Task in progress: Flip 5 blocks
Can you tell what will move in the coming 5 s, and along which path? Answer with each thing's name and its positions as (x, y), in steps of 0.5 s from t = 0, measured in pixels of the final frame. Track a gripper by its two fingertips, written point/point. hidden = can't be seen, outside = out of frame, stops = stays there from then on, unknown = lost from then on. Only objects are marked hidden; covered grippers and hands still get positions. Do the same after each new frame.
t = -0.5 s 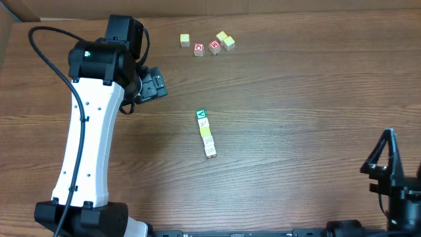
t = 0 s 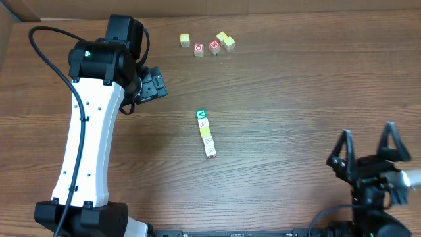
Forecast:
robot's left gripper: (119, 105)/(156, 92) (119, 105)/(156, 92) (119, 105)/(156, 92) (119, 105)/(156, 92) (119, 105)/(156, 92) (73, 107)/(117, 85) (41, 198)/(84, 169) (69, 191)/(96, 166) (53, 145)/(80, 144) (82, 136)/(107, 132) (109, 144)/(134, 131)
robot's right gripper: (348, 130)/(390, 123) (319, 131)/(351, 130) (315, 133)/(350, 131) stops

